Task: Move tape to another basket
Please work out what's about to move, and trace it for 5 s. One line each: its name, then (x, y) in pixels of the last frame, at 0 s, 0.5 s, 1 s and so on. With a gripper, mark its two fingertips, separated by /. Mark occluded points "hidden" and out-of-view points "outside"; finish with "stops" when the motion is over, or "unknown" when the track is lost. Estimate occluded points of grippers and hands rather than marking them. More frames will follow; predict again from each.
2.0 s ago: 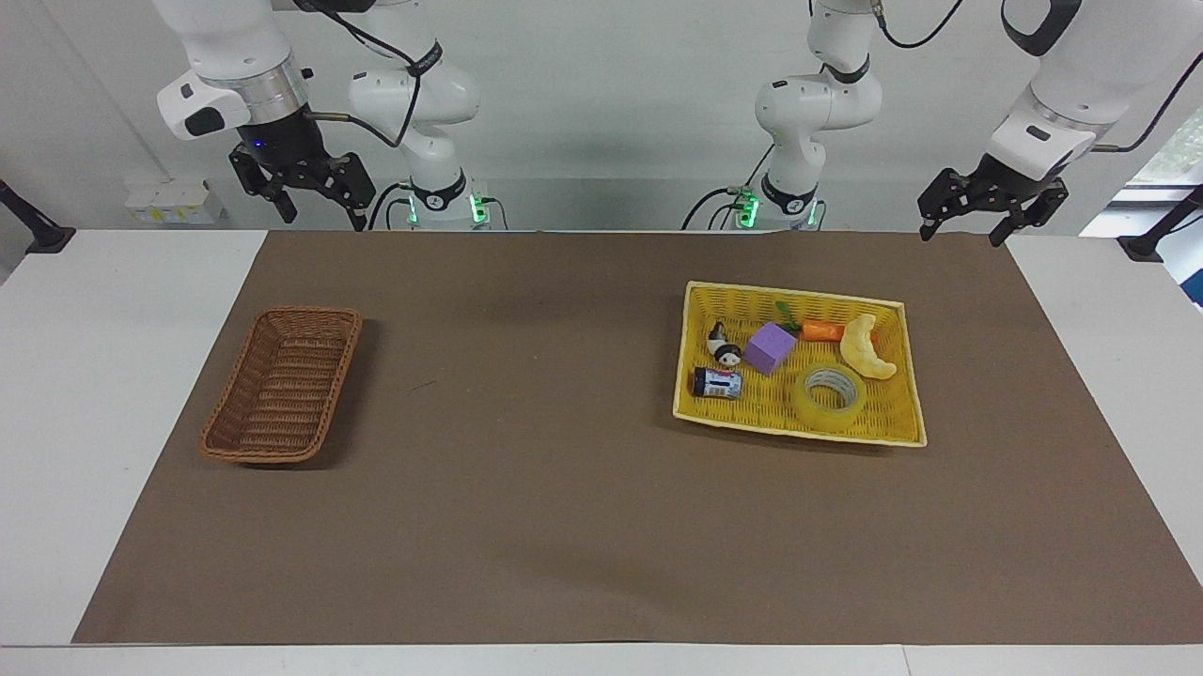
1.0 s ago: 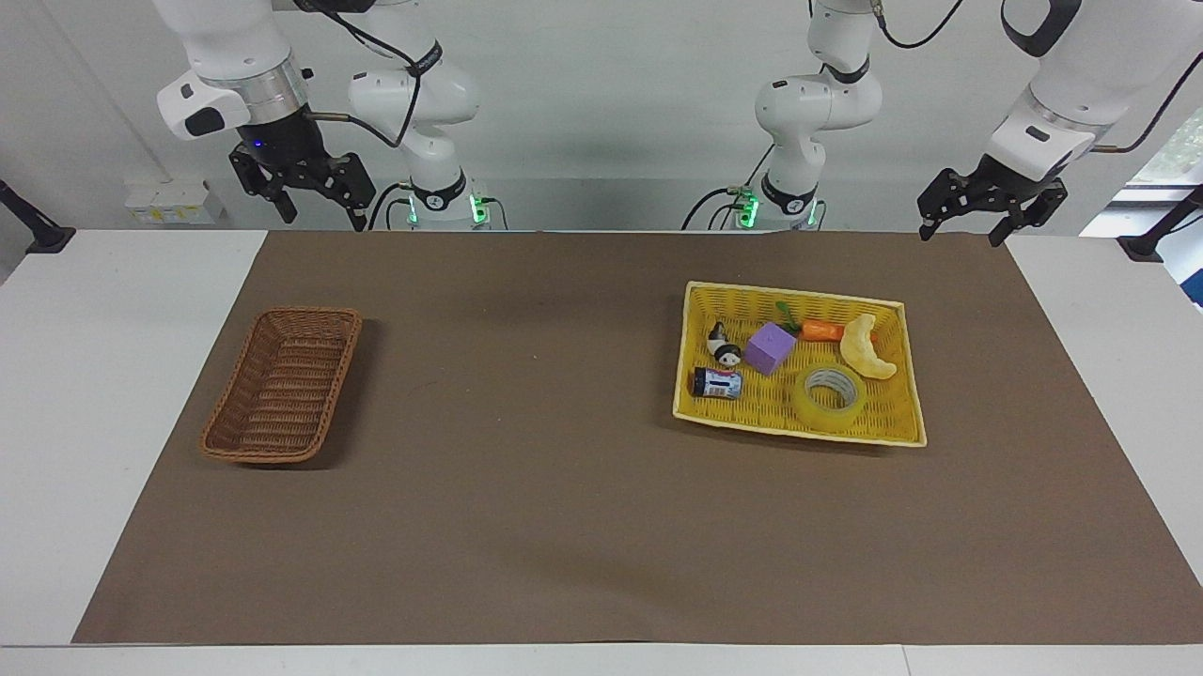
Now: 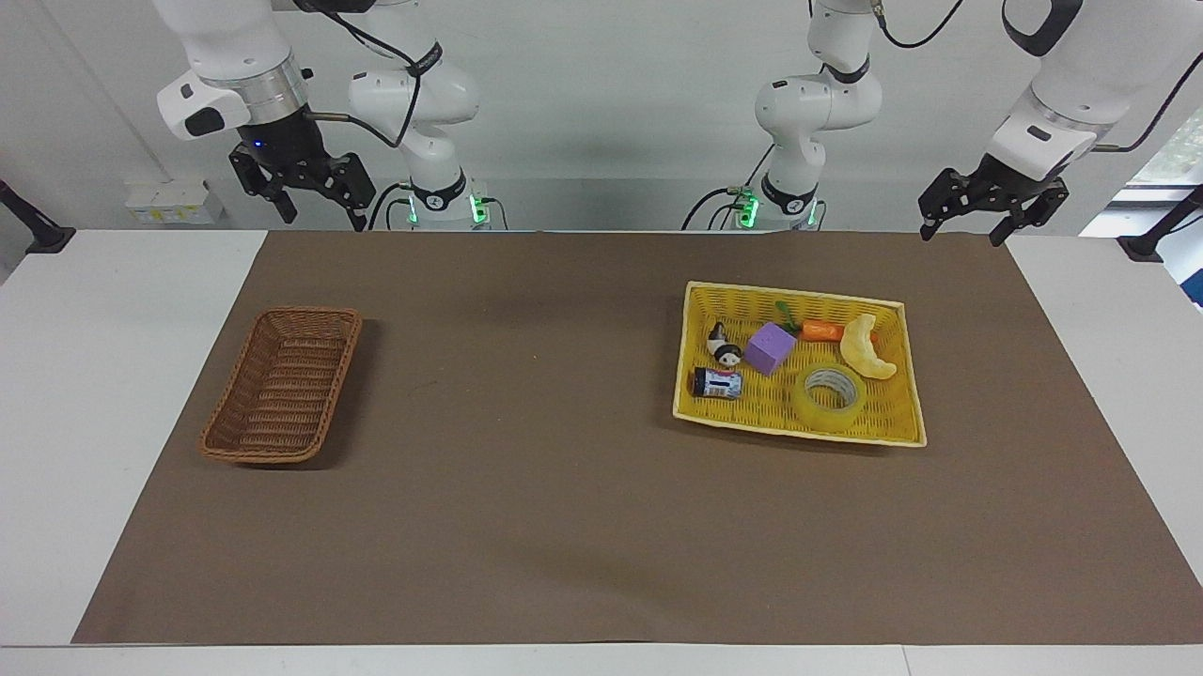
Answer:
yellow tape roll: (829, 394) (829, 394) (829, 394) (829, 394) (829, 394) (829, 394) (821, 390) (818, 383) (819, 370) (779, 350) (683, 337)
robot's left gripper: (929, 235)/(993, 240) (919, 232)/(984, 238) (936, 231)/(1000, 238) (942, 265)/(1004, 275) (897, 325)/(952, 337) (844, 371)/(893, 383) (832, 384)/(861, 391) (838, 389)/(848, 392) (852, 376)/(862, 378) (805, 358)/(816, 361) (695, 347)/(706, 349)

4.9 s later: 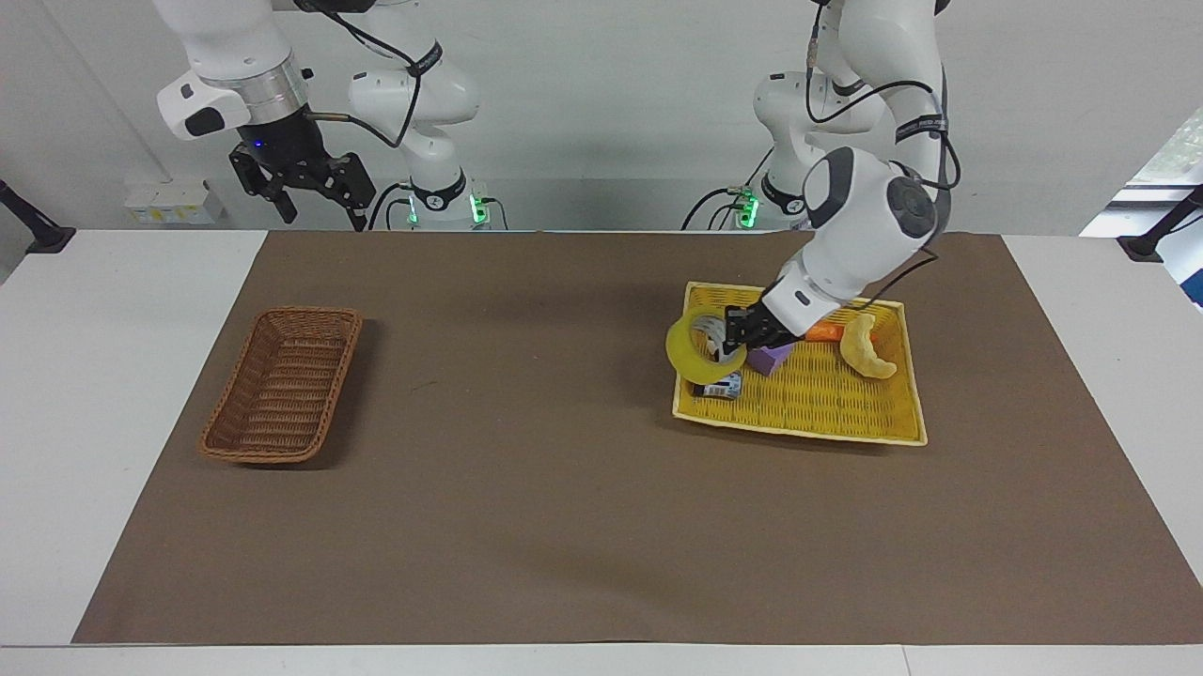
yellow tape roll: (705, 346) (629, 317) (577, 296) (549, 281) (538, 274) (535, 274) (517, 269) (508, 270) (506, 271) (471, 284) (439, 297)
robot's left gripper: (726, 352)/(737, 354) (640, 322)/(651, 324) (594, 302)/(605, 305) (561, 284)/(572, 287) (561, 284)/(572, 288) (555, 281)/(566, 285) (538, 272)/(549, 276) (530, 277)/(540, 282) (524, 275)/(539, 281) (535, 260)/(571, 270) (651, 325)/(691, 323)
robot's right gripper: (294, 217)/(359, 225) (294, 217)/(359, 225) (294, 217)/(359, 225) (294, 217)/(359, 225) (299, 220)/(366, 226) (422, 259)/(485, 246) (459, 276)/(516, 254) (467, 282)/(521, 254) (488, 279)/(501, 273) (459, 291)/(459, 291) (396, 317)/(396, 317)

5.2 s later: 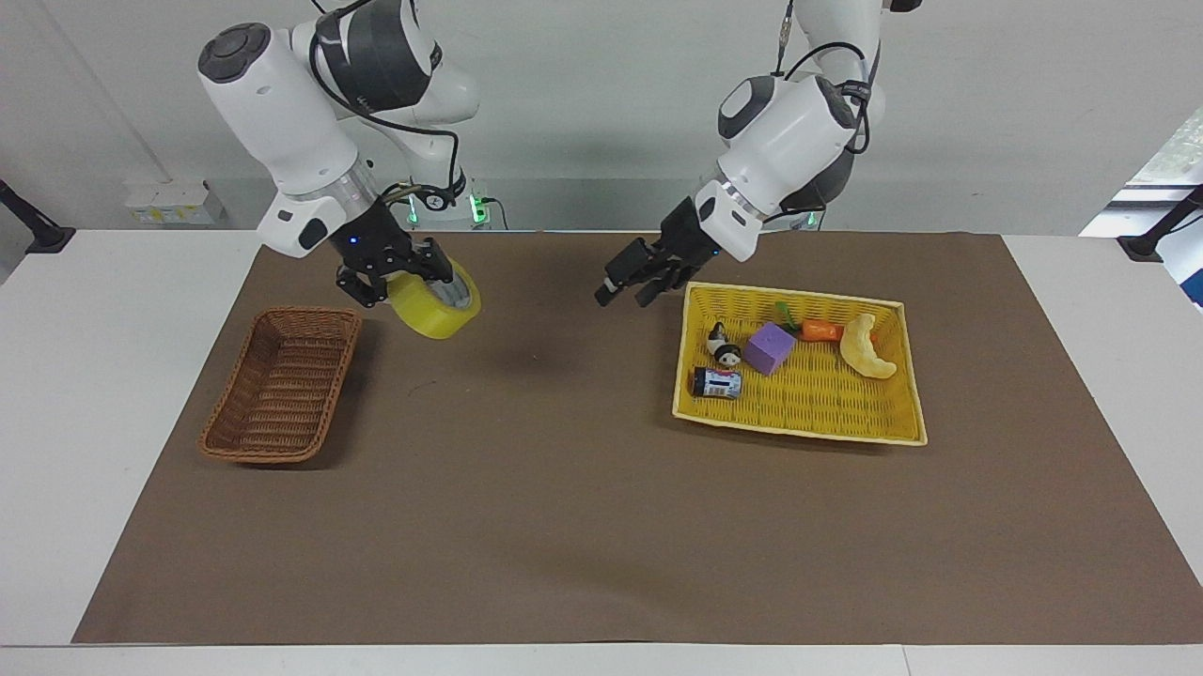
yellow tape roll: (434, 299) (412, 312) (406, 315) (363, 342) (297, 368) (294, 365) (293, 367) (281, 381) stops
robot's left gripper: (697, 339)/(741, 337) (800, 343)/(856, 344) (884, 304)/(947, 310) (910, 259)/(978, 263) (909, 261)/(976, 265) (903, 262)/(971, 266) (921, 262)/(988, 264) (930, 262)/(996, 263) (933, 263)/(1000, 264) (954, 267)/(1018, 268) (952, 267)/(1015, 268)
robot's right gripper: (397, 319)/(397, 319) (397, 320)/(397, 320) (397, 320)/(397, 320) (350, 356)/(350, 356) (277, 378)/(277, 378) (276, 374)/(276, 374) (273, 377)/(301, 368) (240, 382)/(291, 373) (235, 367)/(294, 365) (292, 316)/(353, 322) (256, 253)/(320, 259)

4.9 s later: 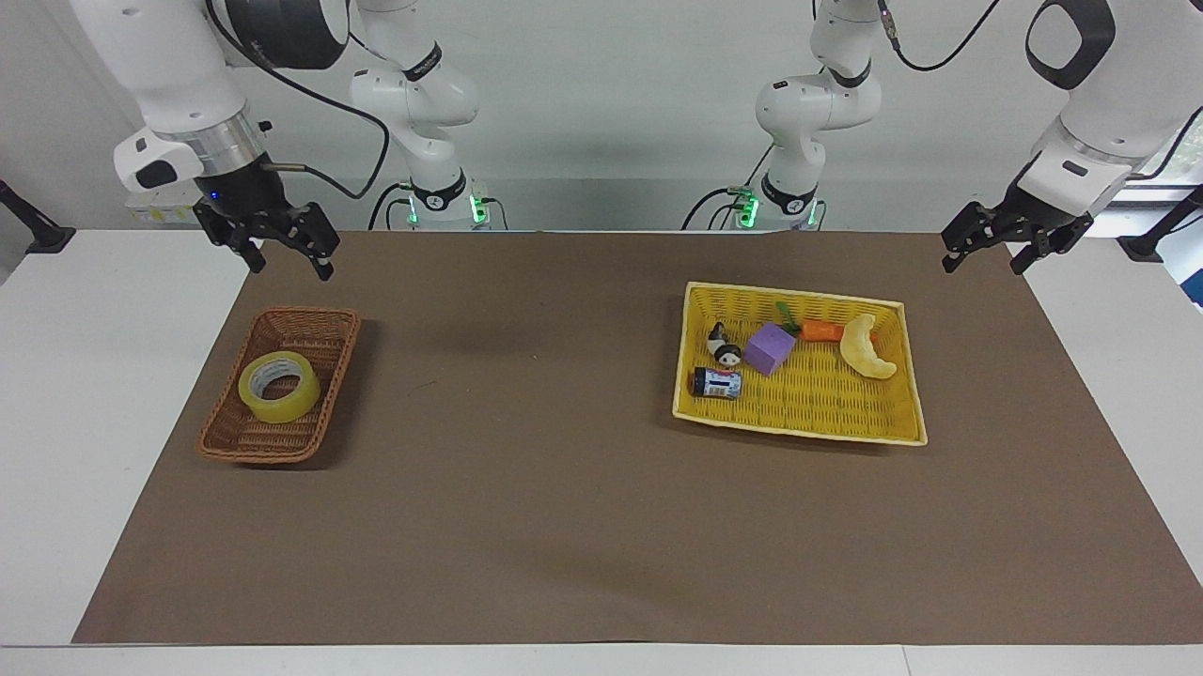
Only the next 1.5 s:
robot's right gripper: (260, 263)/(324, 269) (263, 226)/(329, 232) (259, 206)/(325, 213) (256, 198)/(322, 205)

